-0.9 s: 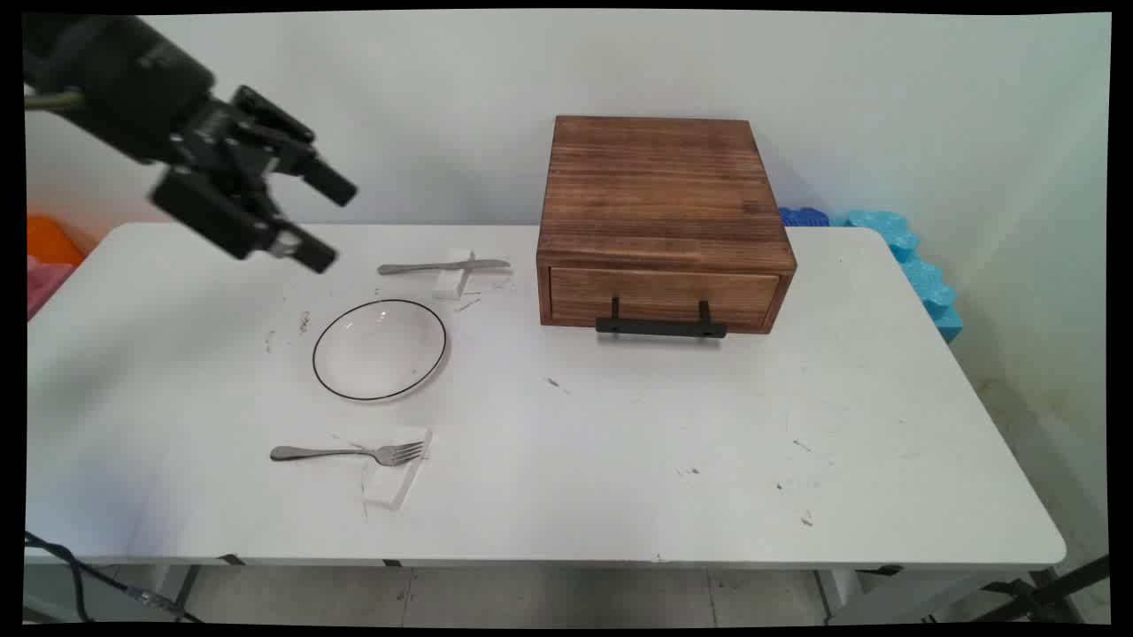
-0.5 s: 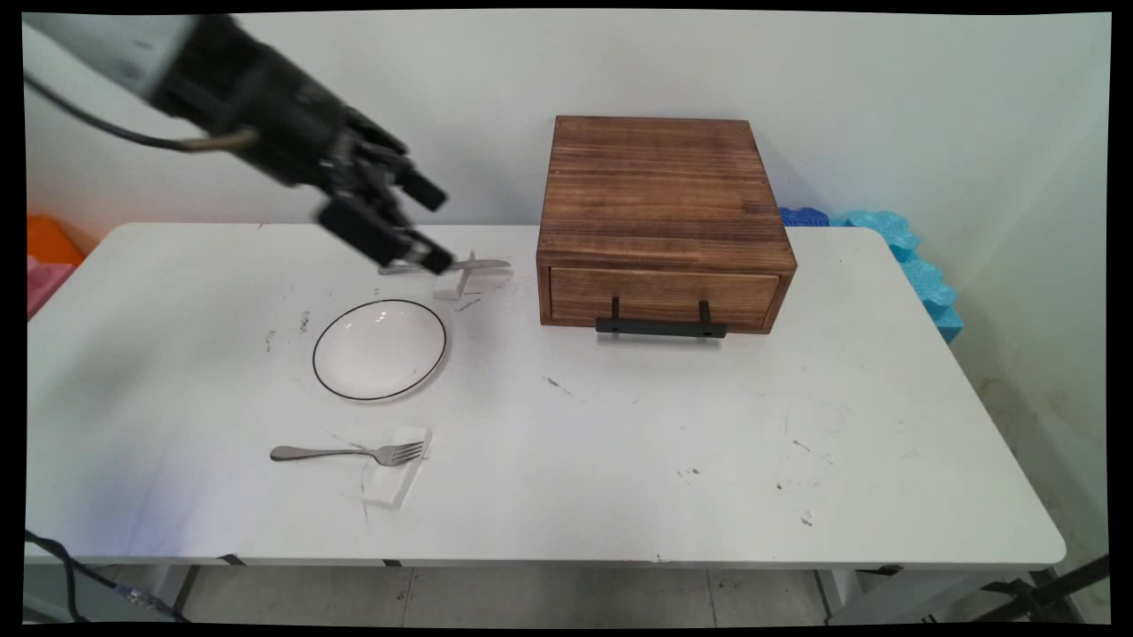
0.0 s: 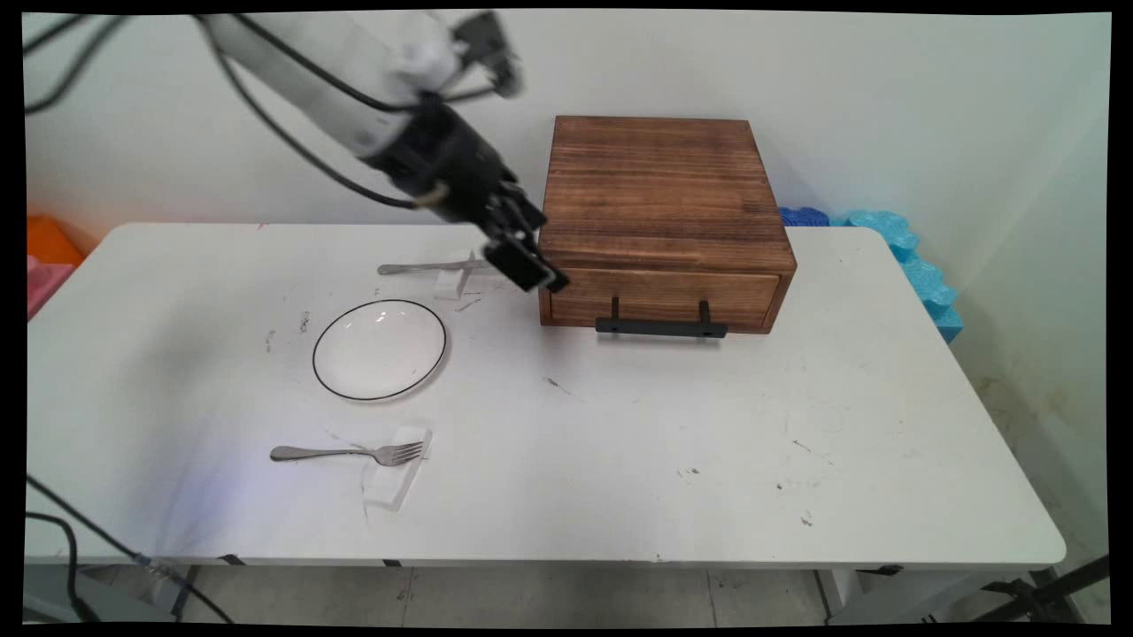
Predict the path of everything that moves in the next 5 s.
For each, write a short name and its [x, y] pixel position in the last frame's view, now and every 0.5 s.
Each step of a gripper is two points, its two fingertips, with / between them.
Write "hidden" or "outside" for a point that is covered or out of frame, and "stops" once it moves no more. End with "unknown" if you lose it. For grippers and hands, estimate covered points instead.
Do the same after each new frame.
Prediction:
wooden drawer with black handle: [657, 221] [657, 221] [657, 221] [657, 221] [657, 221] [657, 221] [658, 228] [659, 243] [661, 259] [663, 280] [665, 304]
black two-finger gripper: [540, 223]/[561, 283] [598, 261]/[611, 321] [622, 284]/[634, 343] [643, 306]/[656, 364] [656, 320]/[668, 378] [660, 328]/[672, 386] [667, 340]/[680, 400] [669, 359]/[682, 422] [664, 382]/[675, 448] [665, 412]/[676, 482] [671, 447]/[682, 524]

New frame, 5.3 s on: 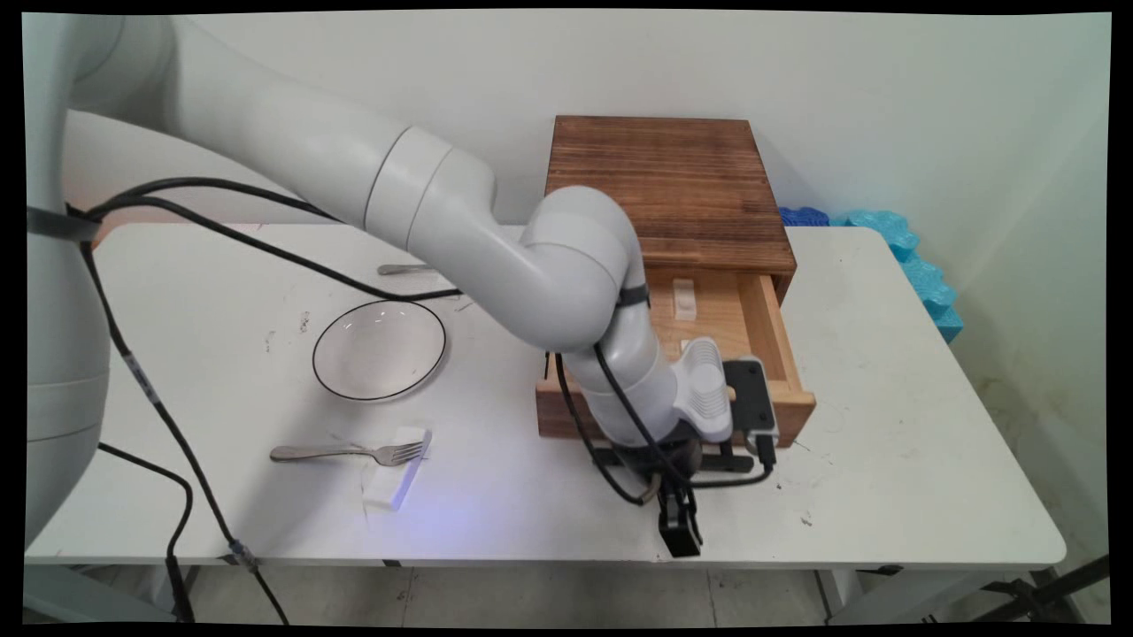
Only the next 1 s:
wooden drawer with black handle: [666, 317] [667, 339] [669, 361]
black two-finger gripper: [674, 465]/[685, 547] [675, 496]/[686, 581] [676, 526]/[687, 615]

